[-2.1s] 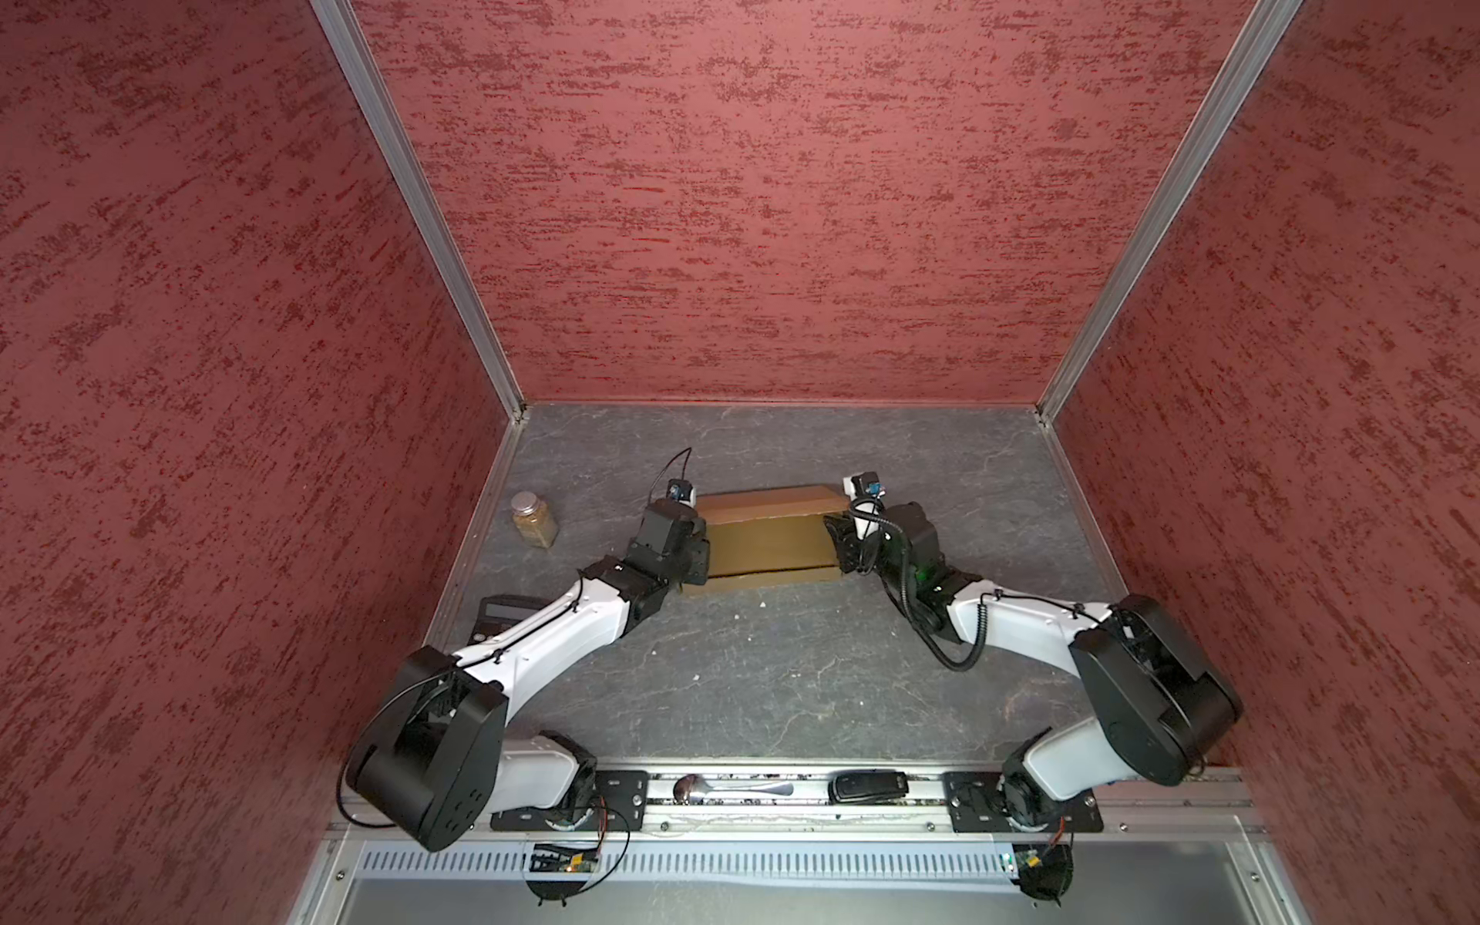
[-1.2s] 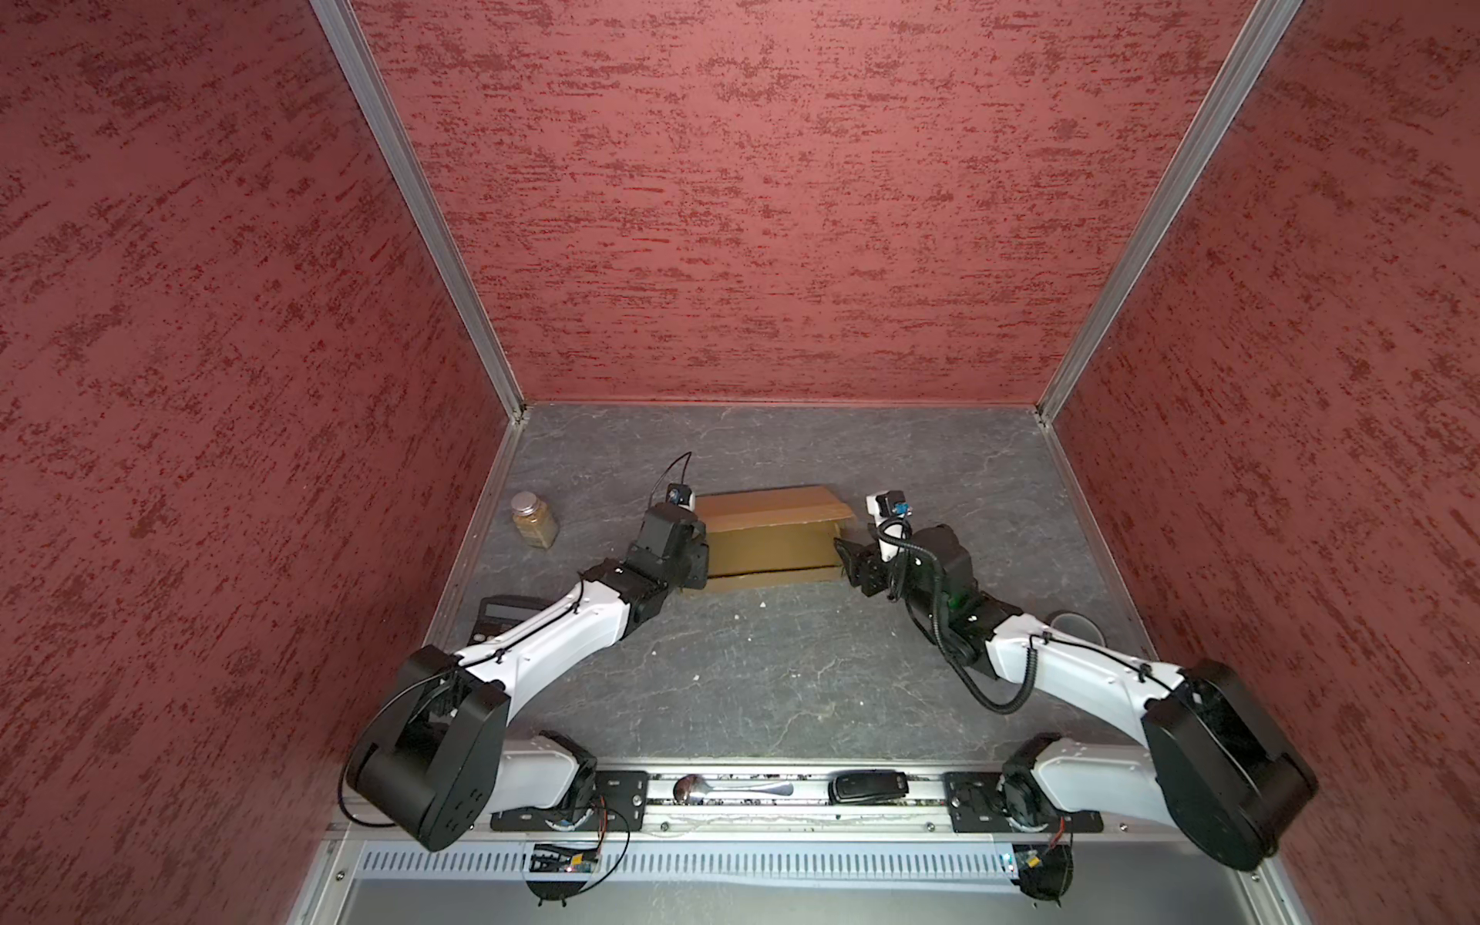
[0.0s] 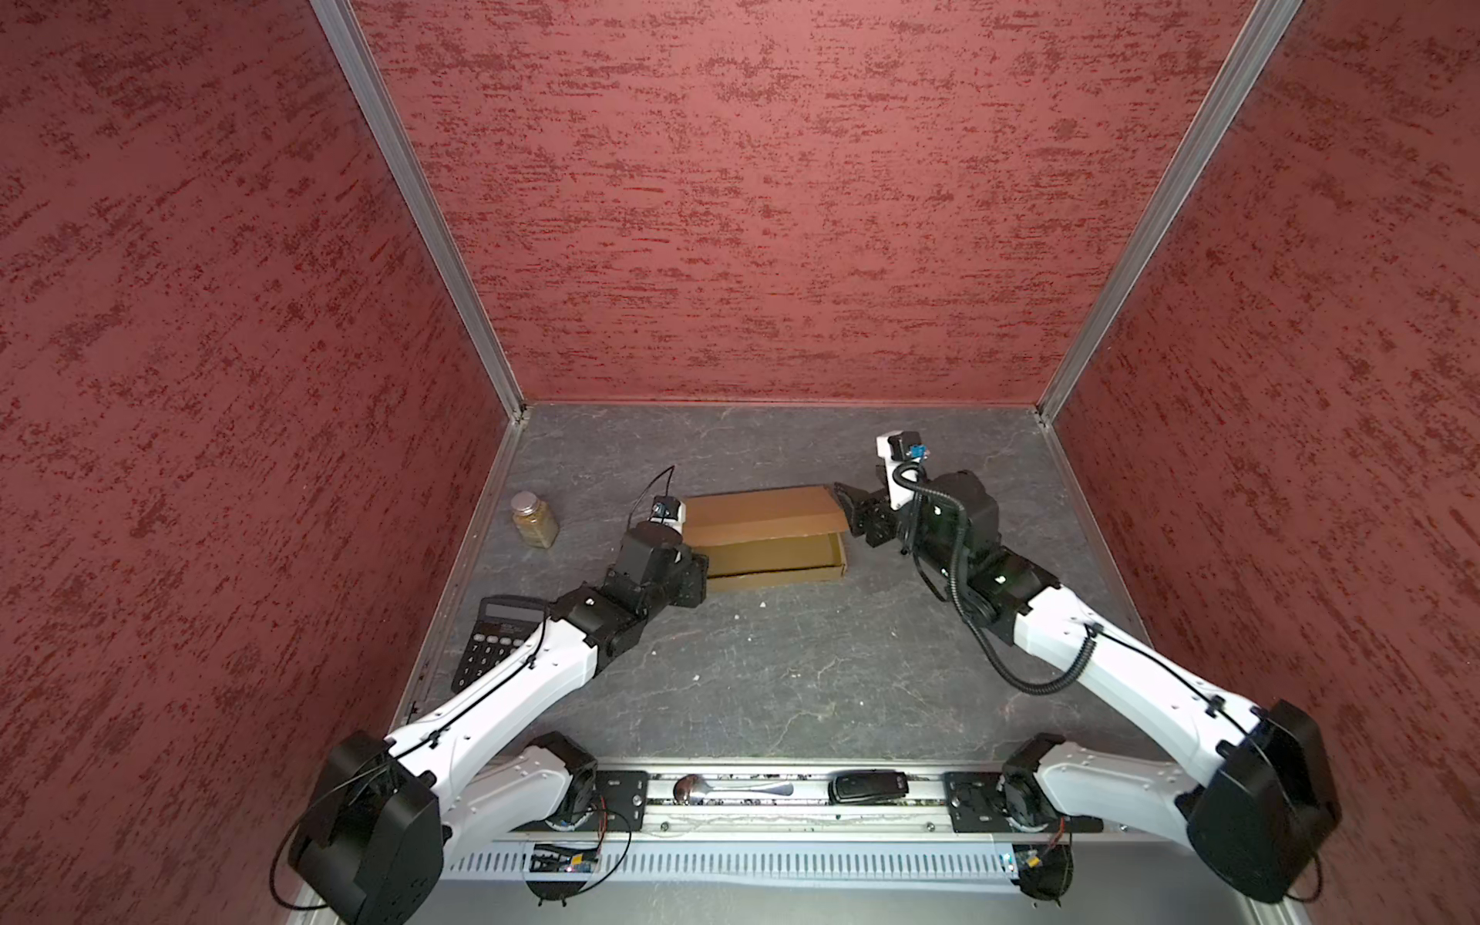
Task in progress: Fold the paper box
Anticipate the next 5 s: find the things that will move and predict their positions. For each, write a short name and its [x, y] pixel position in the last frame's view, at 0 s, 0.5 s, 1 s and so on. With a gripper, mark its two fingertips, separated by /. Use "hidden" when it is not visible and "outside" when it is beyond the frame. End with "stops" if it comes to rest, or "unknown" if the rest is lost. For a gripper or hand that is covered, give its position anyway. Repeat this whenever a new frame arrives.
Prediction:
robot's left gripper: [673, 559]/[707, 562] [664, 565]/[705, 568] [640, 564]/[693, 564] [639, 538]/[695, 537] [655, 544]/[706, 542] [659, 550]/[700, 547] [667, 557]/[699, 554] [671, 564]/[696, 562] [670, 551]/[696, 548] [658, 539]/[676, 536] [663, 548]/[677, 546]
robot's right gripper: [836, 487]/[874, 472] [816, 501]/[852, 487] [810, 510]/[845, 497] [816, 532]/[851, 521] [821, 546]/[855, 537] [820, 553]/[854, 546] [819, 562]/[851, 555] [816, 560]/[843, 555] [819, 560]/[847, 555] [820, 543]/[851, 537] [820, 538]/[852, 531]

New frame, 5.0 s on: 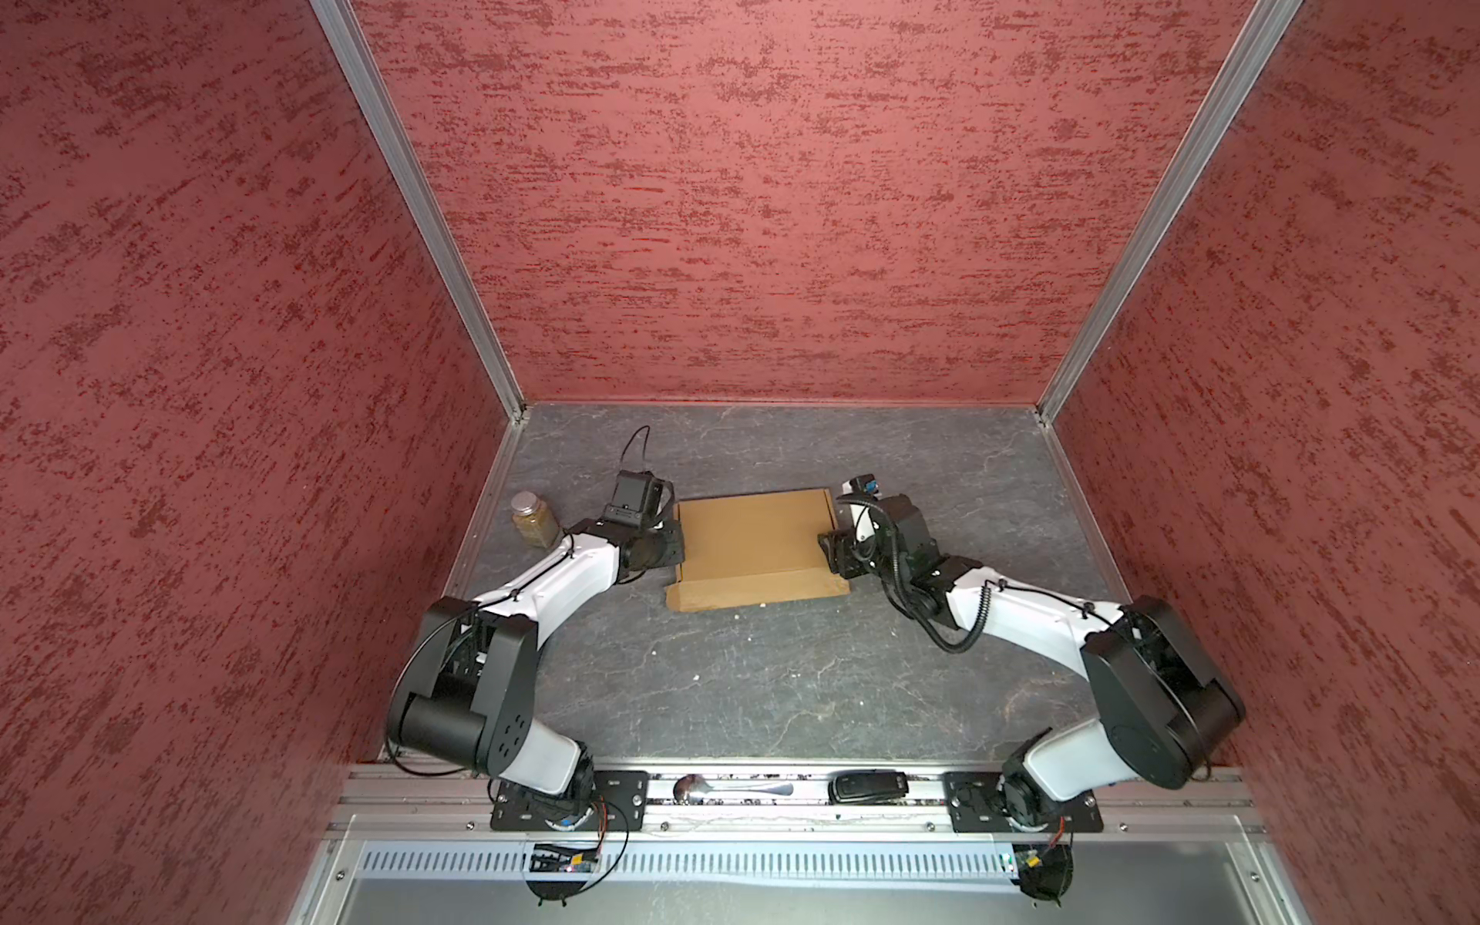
robot's right gripper: [820, 538]/[852, 531] [821, 537]/[852, 530] [824, 535]/[856, 529] [841, 525]/[875, 521] stops

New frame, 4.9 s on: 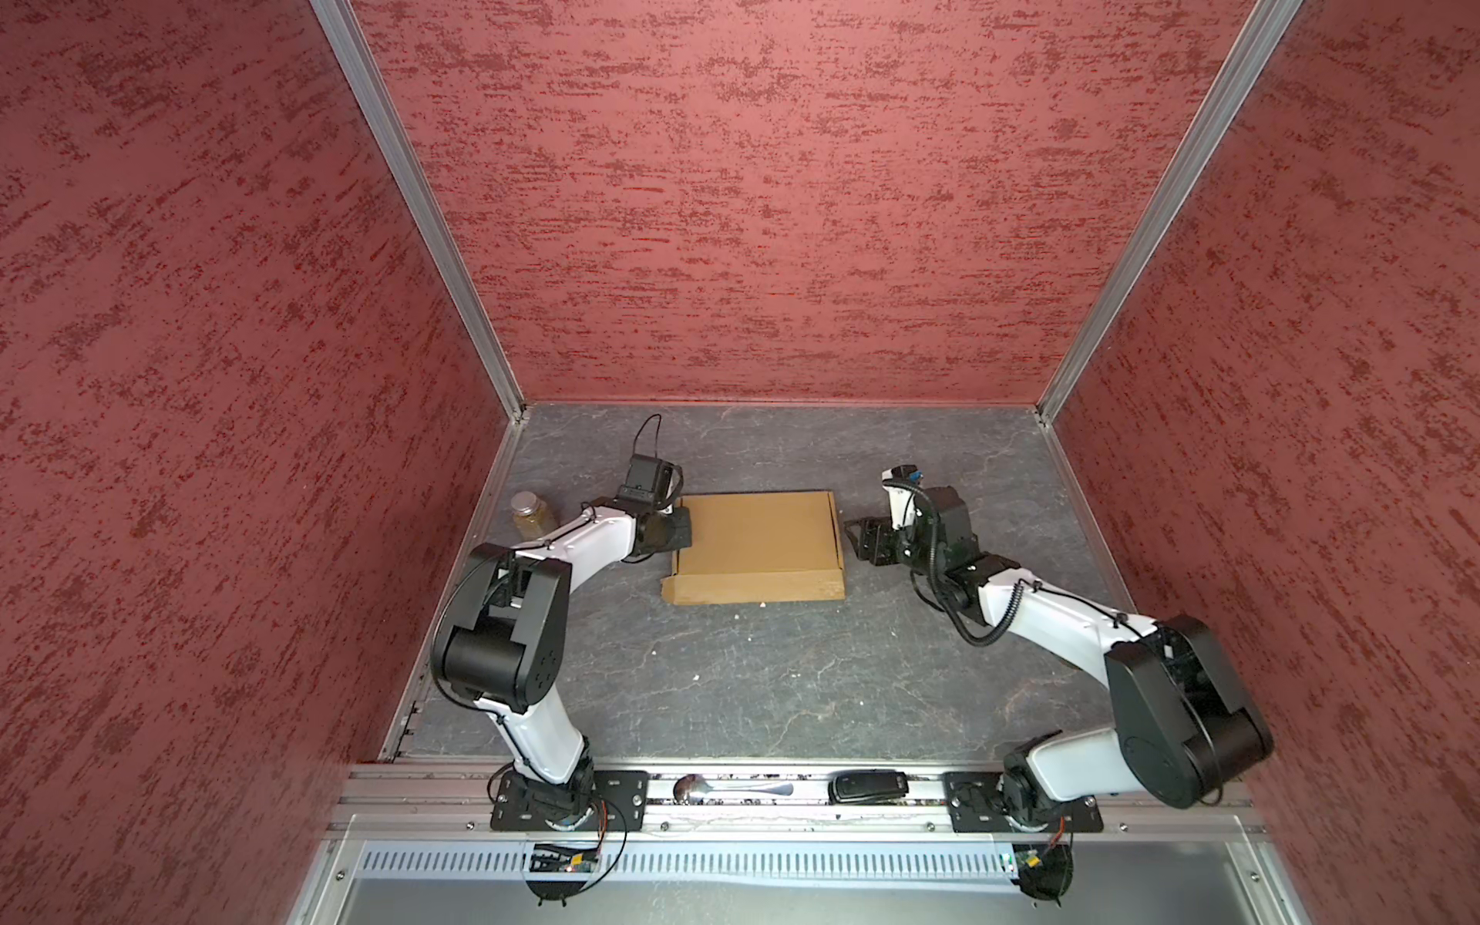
brown cardboard box: [756, 548] [756, 548] [762, 546] [768, 541] [777, 543] [782, 543] [785, 540] [789, 536] stops
robot's left gripper: [676, 535]/[679, 535] [676, 535]/[677, 535] [681, 537]/[682, 537] [688, 527]/[689, 526] [697, 524]/[698, 524] [703, 521]/[704, 521] [706, 518]/[707, 518] [710, 510]/[713, 510] stops
robot's right gripper: [846, 525]/[879, 523] [844, 527]/[877, 527] [840, 530]/[867, 544] [833, 521]/[848, 540] [831, 517]/[841, 537] [832, 509]/[840, 530] stops

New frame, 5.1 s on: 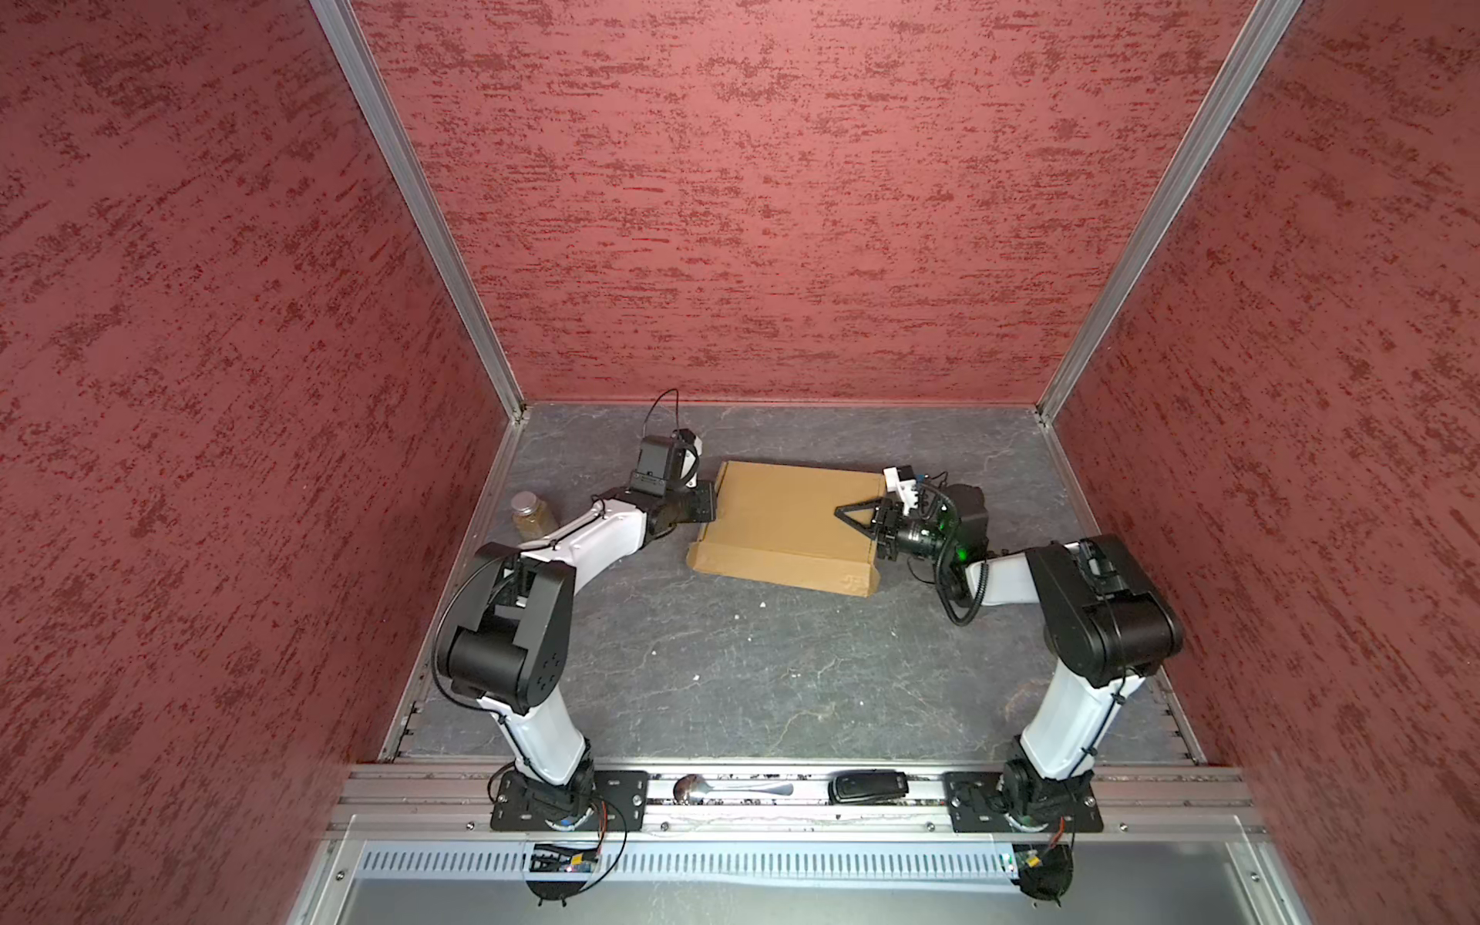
brown cardboard box: [791, 527] [791, 526] [791, 524] [788, 524] [787, 519] [792, 510] [794, 506] [798, 503] [802, 495] [805, 488] [810, 485]
robot's left gripper: [710, 499]/[718, 499] [705, 498]/[719, 497] [694, 497]/[719, 496] [679, 481]/[723, 478] [656, 475]/[698, 464] [679, 491]/[702, 479] [705, 492]/[723, 483] [721, 479]/[730, 470] [732, 476]/[735, 466] [755, 474]/[756, 466] [758, 473]/[758, 467]
robot's right gripper: [836, 510]/[839, 523] [837, 511]/[840, 523] [838, 510]/[840, 522] [837, 509]/[838, 520] [836, 511]/[838, 523] [844, 477]/[848, 484] [844, 483]/[849, 491] [848, 481]/[851, 488] [854, 472]/[856, 478] stops

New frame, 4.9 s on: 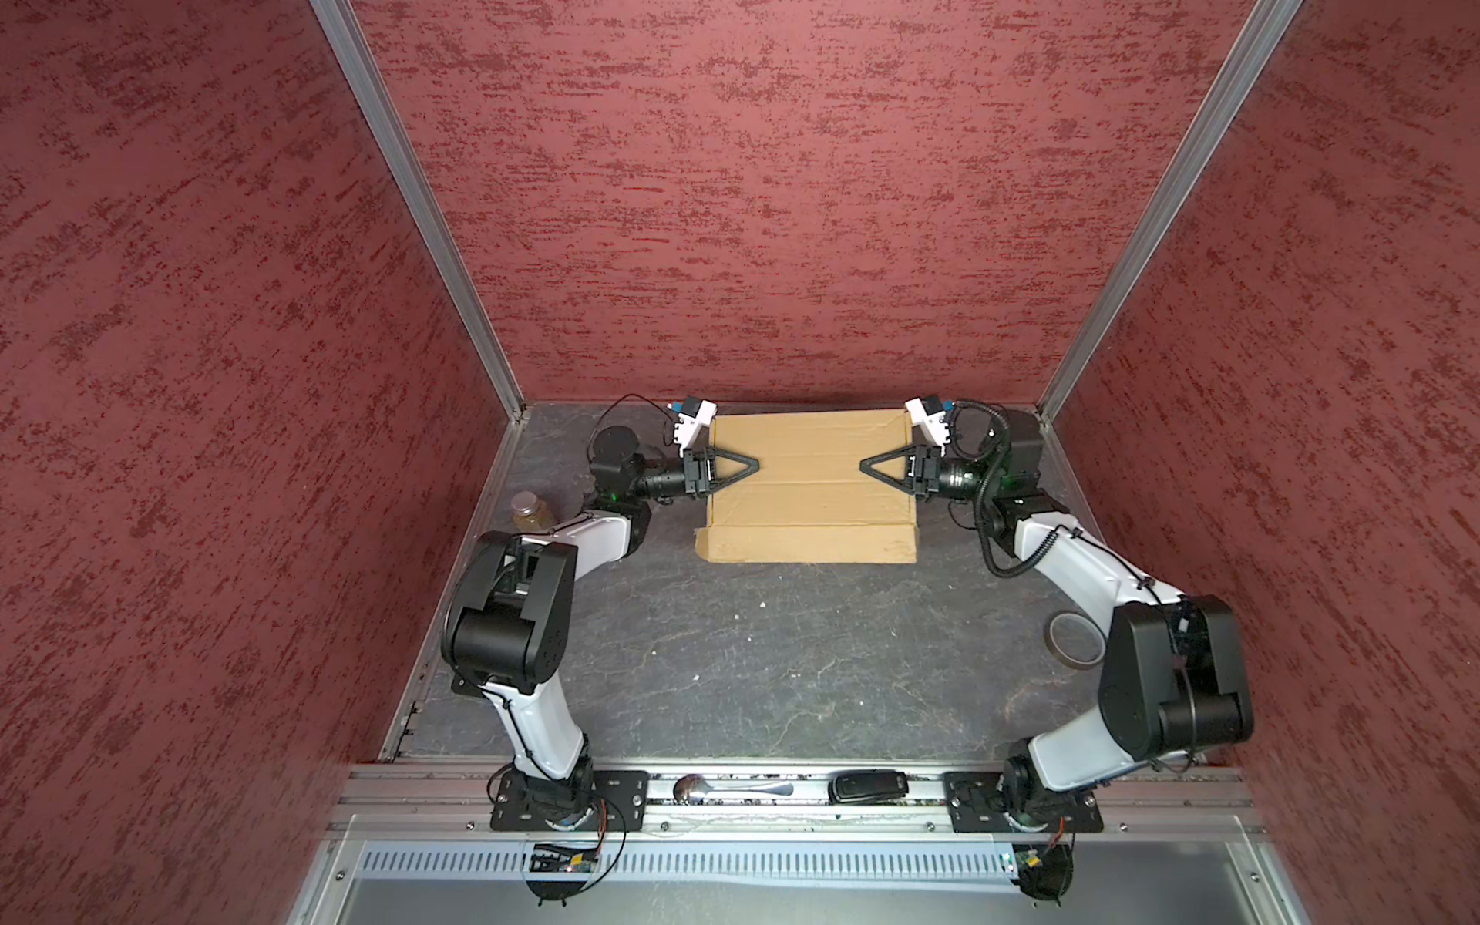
brown cardboard box: [809, 486] [811, 484] [813, 479] [814, 476] [814, 476] [810, 476] [794, 464] [778, 456] [781, 479] [784, 504] [784, 509]
robot's left gripper: [757, 473]/[758, 467] [759, 474]/[758, 467] [761, 467]/[758, 460] [764, 465]/[761, 459] [765, 466]/[763, 459] [763, 466]/[761, 458] [743, 457]/[740, 448] [726, 448]/[723, 433] [722, 466]/[721, 442] [725, 518]/[725, 490] [724, 524]/[723, 496]
robot's right gripper: [861, 464]/[860, 470] [862, 463]/[862, 469] [864, 455]/[863, 462] [870, 450]/[866, 456] [869, 455]/[867, 461] [869, 455]/[867, 462] [886, 447]/[884, 456] [920, 429]/[924, 434] [924, 429]/[950, 419] [908, 479]/[935, 452] [897, 506]/[920, 473]

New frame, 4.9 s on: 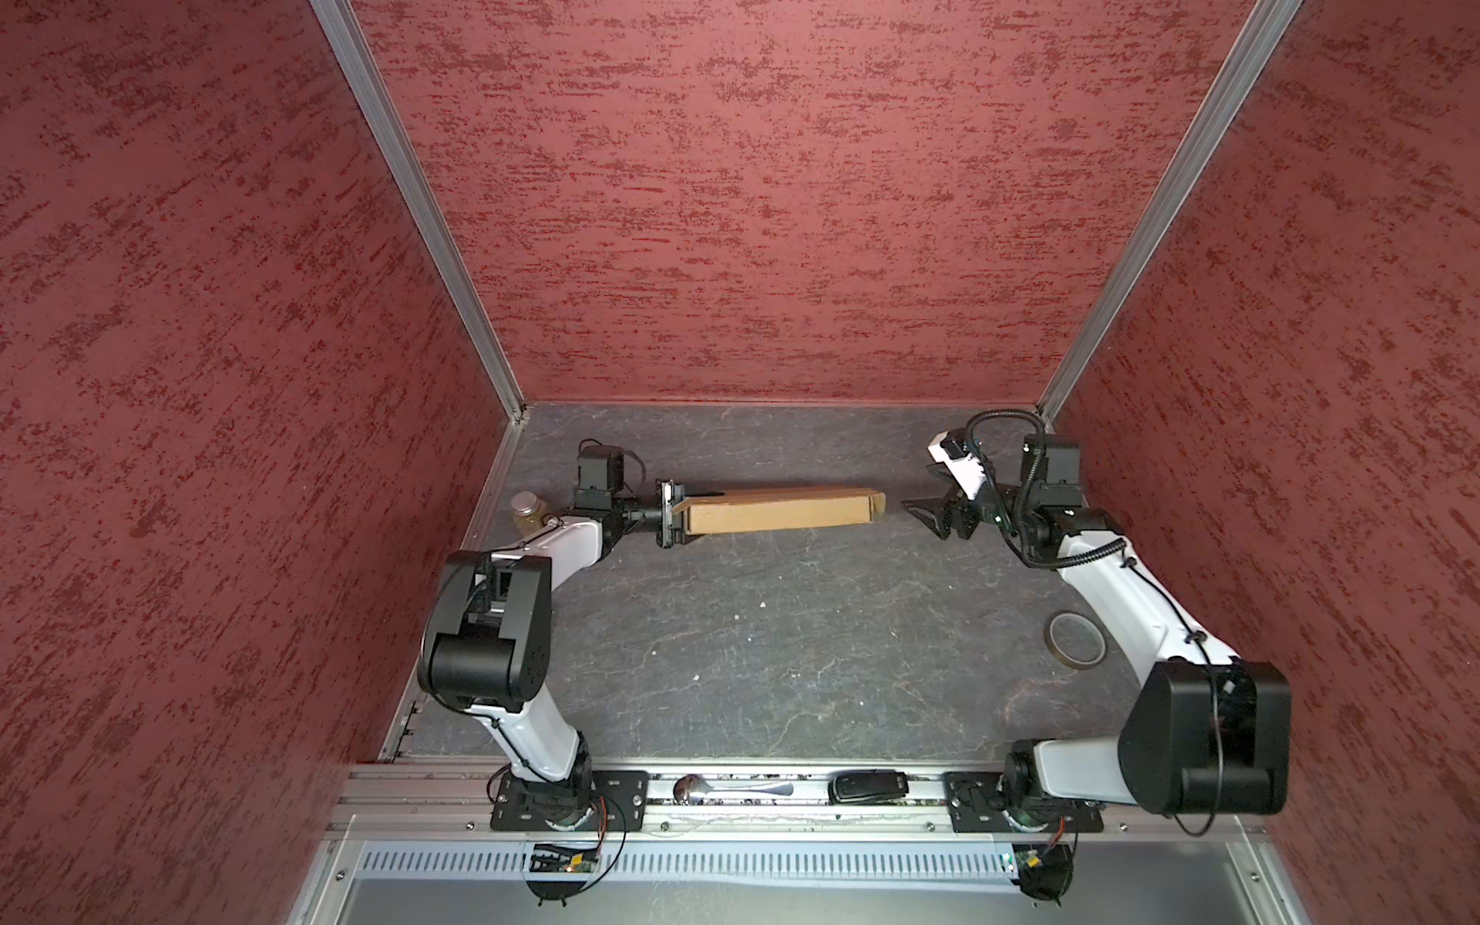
robot's right gripper: [902, 503]/[926, 471] [881, 515]/[902, 479] [887, 520]/[910, 485] [890, 506]/[913, 472] [880, 505]/[901, 469] [877, 508]/[897, 473] [874, 511]/[893, 476] [875, 519]/[895, 483] [879, 552]/[898, 517] [871, 573]/[886, 535] [857, 574]/[870, 532]

